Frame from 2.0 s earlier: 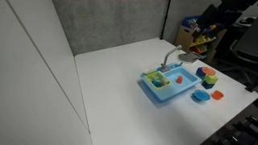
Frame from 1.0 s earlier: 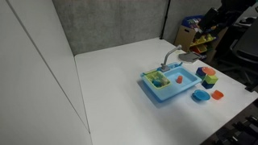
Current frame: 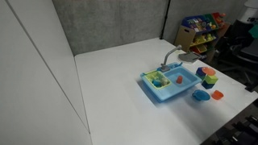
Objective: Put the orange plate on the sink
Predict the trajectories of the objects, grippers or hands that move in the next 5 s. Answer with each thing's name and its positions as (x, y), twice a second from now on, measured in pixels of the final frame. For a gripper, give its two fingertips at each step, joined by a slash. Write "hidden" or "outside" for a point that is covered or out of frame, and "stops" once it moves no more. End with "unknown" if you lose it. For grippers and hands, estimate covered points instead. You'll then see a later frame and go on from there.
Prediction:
gripper: (234, 55)/(217, 56) (240, 55)/(222, 57) (239, 53)/(221, 56) (235, 55)/(219, 59) (234, 56)/(218, 60) (226, 62)/(211, 66) (221, 66)/(207, 70) (216, 68)/(202, 71) (211, 68)/(199, 72) stops

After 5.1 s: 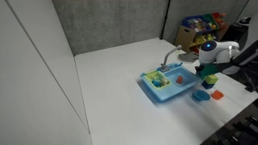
orange plate: hidden (209, 71) (207, 70) (206, 68) (206, 66) (205, 67) (199, 69) (191, 69) (190, 68) (189, 69) (184, 71)
gripper: (209, 69)/(201, 71) (207, 68)/(205, 69) (206, 66)/(205, 67) (204, 64)/(203, 64) (203, 62)/(203, 62) (203, 63)/(202, 63) (197, 64)/(196, 64) (189, 65)/(188, 65) (188, 64)/(187, 64) (188, 64)/(187, 64) (182, 67)/(181, 67)

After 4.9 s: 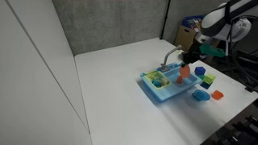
orange plate: (185, 71) (180, 73) (177, 76) (175, 79) (175, 82) (176, 83) (177, 84) (177, 83) (176, 83) (178, 92) (185, 110)
gripper: (183, 67)/(182, 67) (178, 69)/(177, 69) (175, 71)/(175, 70) (174, 74)/(173, 74) (174, 78)/(173, 77) (176, 79)/(175, 79) (176, 80)/(176, 79) (176, 79)/(175, 78) (175, 79)/(175, 78) (175, 81)/(174, 81) (178, 81)/(173, 77)

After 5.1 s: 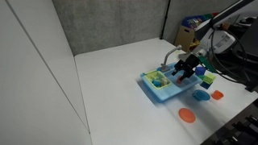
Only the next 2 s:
gripper: (179, 80)/(173, 75) (183, 77)/(175, 73) (190, 71)/(180, 69) (200, 62)/(190, 61) (218, 50)/(206, 51)

